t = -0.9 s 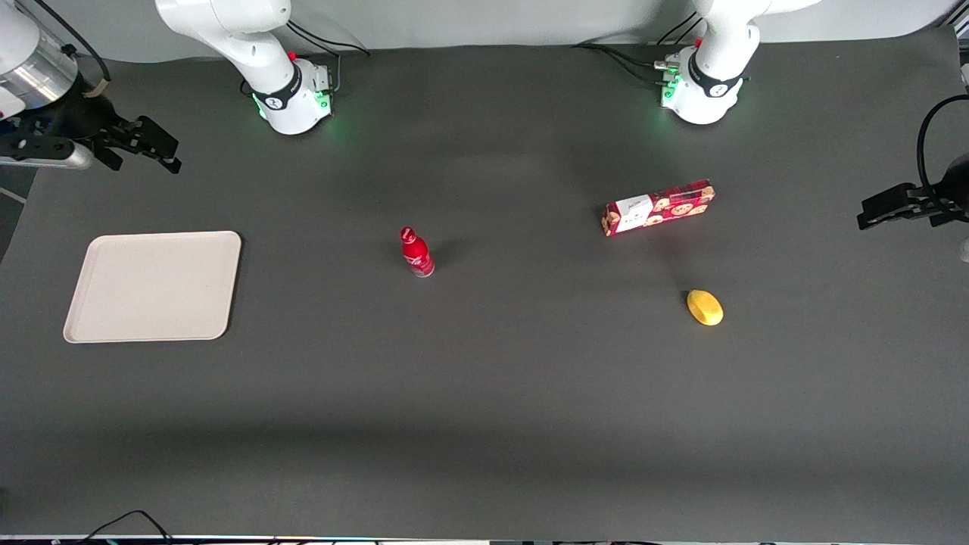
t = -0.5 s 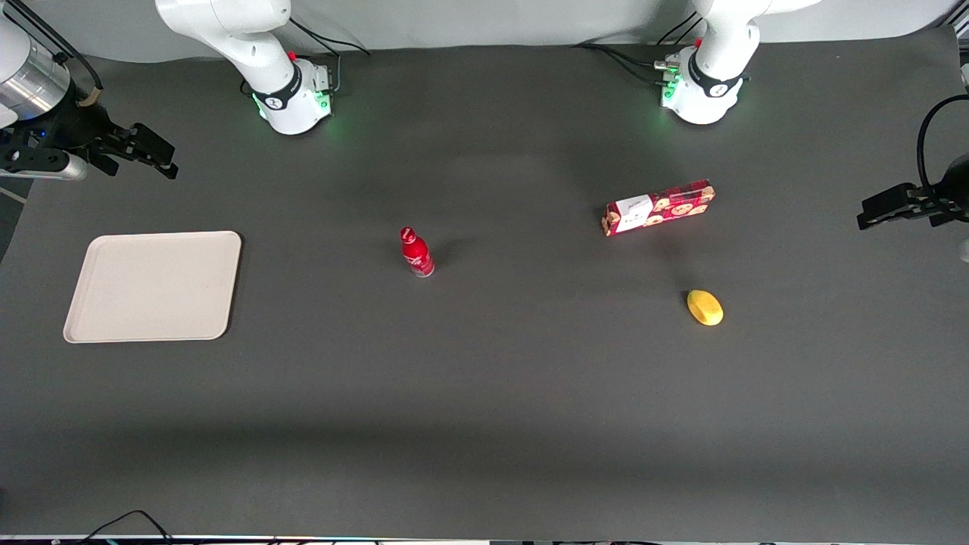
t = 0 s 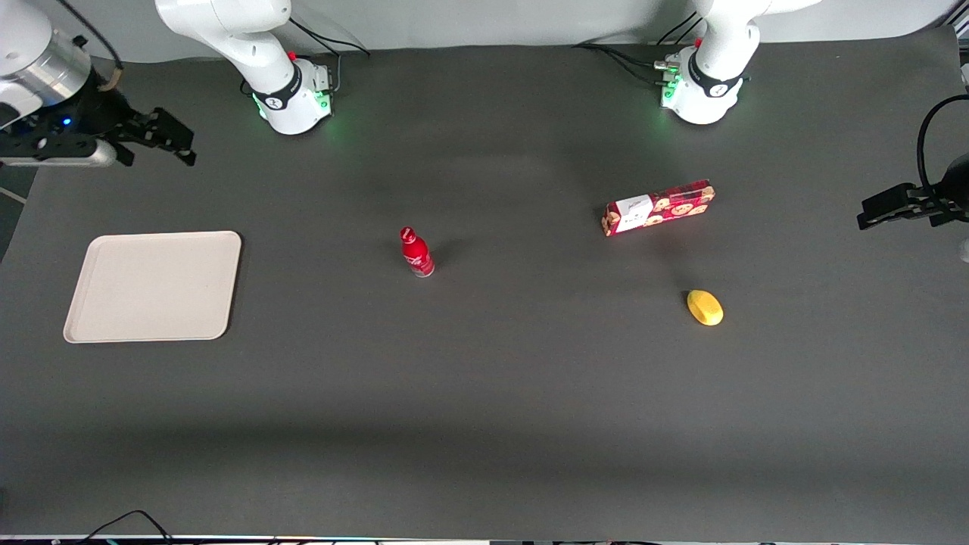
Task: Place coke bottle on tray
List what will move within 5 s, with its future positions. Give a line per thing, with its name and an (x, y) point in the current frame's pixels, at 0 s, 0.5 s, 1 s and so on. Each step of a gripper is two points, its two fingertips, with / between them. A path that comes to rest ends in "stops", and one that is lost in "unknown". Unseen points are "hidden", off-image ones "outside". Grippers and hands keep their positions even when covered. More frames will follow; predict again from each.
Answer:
red coke bottle: (418, 253) (418, 253) (418, 253) (418, 253) (418, 253) (418, 253) (418, 253) (418, 253) (412, 256) (346, 227) (162, 200)
gripper: (134, 161)/(190, 160) (257, 156)/(313, 157) (362, 217)/(409, 222) (386, 235)/(428, 243) (388, 229)/(430, 237) (386, 233)/(428, 240) (393, 235)/(422, 240) (401, 237)/(416, 239) (396, 236)/(411, 239) (331, 205)/(350, 206) (107, 164)/(130, 164)

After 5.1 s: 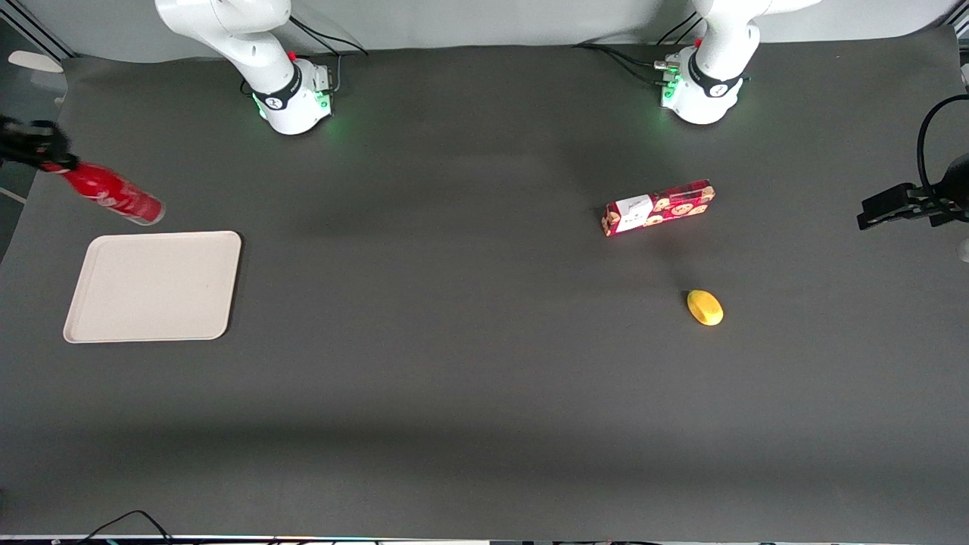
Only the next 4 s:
red coke bottle: (111, 192) (94, 210) (78, 228) (63, 246) (79, 259) stops
gripper: (52, 164)/(74, 164) (9, 214)/(29, 212) (38, 234)/(56, 230) (22, 233)/(39, 228) (43, 247)/(59, 242) (19, 252)/(59, 239) outside/(47, 230) (21, 179)/(77, 163) (128, 155)/(185, 150)

